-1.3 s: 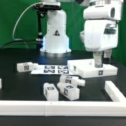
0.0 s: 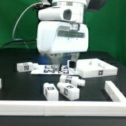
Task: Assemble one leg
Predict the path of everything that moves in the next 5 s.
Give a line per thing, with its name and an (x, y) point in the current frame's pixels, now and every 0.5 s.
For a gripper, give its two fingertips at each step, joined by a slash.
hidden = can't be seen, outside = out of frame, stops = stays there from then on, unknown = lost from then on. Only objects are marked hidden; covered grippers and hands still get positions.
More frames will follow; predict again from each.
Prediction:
white table leg: (51, 92) (51, 92) (51, 92) (50, 92) (45, 91) (31, 91) (20, 91) stops
gripper: (59, 70)/(71, 68) (47, 78)/(65, 75) (40, 84)/(60, 80) (40, 96)/(60, 92) (45, 96)/(54, 94) (19, 92)/(28, 90) (18, 94)/(27, 93) (23, 86)/(44, 83) (35, 87)/(56, 85) (53, 89)/(73, 86) (57, 88)/(76, 86)

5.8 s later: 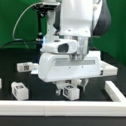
white table leg: (69, 91) (59, 85) (48, 79) (34, 74) (20, 77) (19, 78) stops
white table leg: (72, 82) (72, 82) (72, 82) (72, 82) (72, 82) (72, 82) (72, 82) (72, 82) (72, 82) (72, 82) (66, 79)
gripper: (61, 95)/(79, 92) (57, 90)/(65, 89) (45, 76)/(52, 76) (33, 75)/(41, 75) (18, 80)/(26, 79) (21, 74)/(38, 72) (48, 74)/(63, 71) (62, 73)/(73, 71) (66, 76)/(75, 72) (71, 83)/(79, 79) (73, 82)/(77, 80)

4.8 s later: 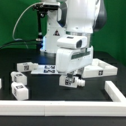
white table leg: (72, 82) (57, 75) (48, 74) (45, 76) stops
white square tabletop: (92, 68) (92, 68) (92, 68) (92, 68) (92, 68) (92, 68) (92, 68) (92, 68) (89, 65) (84, 61) (79, 59)
gripper: (72, 82)/(78, 79) (63, 76)/(67, 74) (46, 74)/(51, 73) (44, 76)/(54, 74) (61, 70)/(74, 67) (68, 68)/(81, 66) (67, 68)/(79, 66) (71, 72)/(81, 70) (74, 71)/(75, 71) (61, 60)/(62, 60) (59, 60)/(61, 60)

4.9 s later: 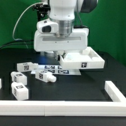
white square tabletop: (80, 58) (78, 63) (77, 66) (78, 78) (79, 81) (87, 92) (87, 93) stops
gripper: (59, 60)/(61, 60) (53, 63)/(55, 63) (53, 65)/(55, 65) (52, 78)/(54, 78) (52, 80)/(53, 80) (57, 91)/(59, 91) (58, 95)/(61, 96) (55, 95)/(63, 96) (41, 79)/(62, 80) (35, 79)/(55, 76) (22, 70)/(43, 69)

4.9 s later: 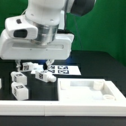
white table leg: (19, 78) (19, 78) (19, 78) (19, 78) (19, 78) (19, 78) (20, 77) (24, 70) (37, 63) (57, 63) (74, 66)
gripper: (22, 69)/(43, 69) (10, 72)/(30, 71) (7, 71)/(27, 71) (12, 69)/(31, 69) (11, 71)/(30, 71) (9, 75)/(27, 75) (14, 75)/(22, 75) (23, 59)/(31, 59) (24, 60)/(32, 60) (58, 58)/(67, 60) (61, 61)/(70, 63)

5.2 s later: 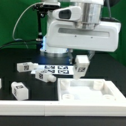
white table leg: (81, 67) (90, 67) (100, 67) (107, 68) (111, 73) (113, 80) (112, 83) (112, 85) (113, 85) stops
gripper: (74, 63)/(83, 64) (94, 58)/(104, 58) (98, 64)/(108, 64) (100, 64)/(110, 64) (103, 70)/(113, 70) (106, 76)/(115, 76) (105, 79)/(114, 79) (105, 82)/(114, 82) (105, 81)/(114, 82) (99, 81)/(121, 81) (101, 74)/(124, 73)

